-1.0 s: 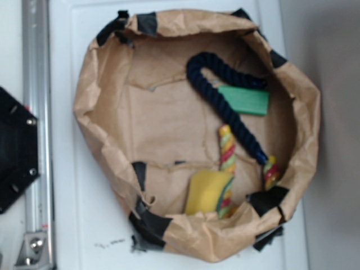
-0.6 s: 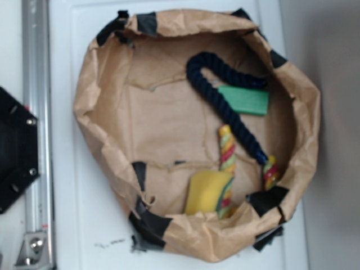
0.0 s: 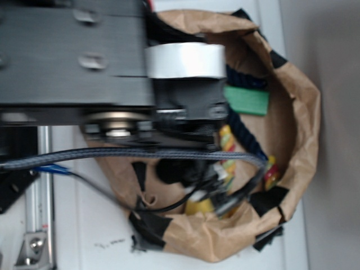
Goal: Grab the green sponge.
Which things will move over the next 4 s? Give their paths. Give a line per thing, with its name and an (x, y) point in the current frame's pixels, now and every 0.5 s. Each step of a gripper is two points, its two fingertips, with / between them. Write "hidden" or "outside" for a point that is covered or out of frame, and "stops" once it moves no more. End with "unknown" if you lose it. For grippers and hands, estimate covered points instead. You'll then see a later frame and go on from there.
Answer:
yellow and green sponge: (208, 195) (208, 195) (208, 195) (198, 201) (189, 206) (190, 204) (189, 204) (201, 168) (223, 107)
multicolored twisted rope: (241, 183) (241, 183) (241, 183) (239, 186) stops
black robot gripper: (160, 143)/(208, 115) (188, 136)/(234, 106) (209, 138)/(247, 110) (184, 170)/(222, 145) (165, 186)/(203, 163) (171, 196)/(209, 176) (178, 205)/(210, 192) (192, 170)/(218, 158) (211, 112)/(237, 97)

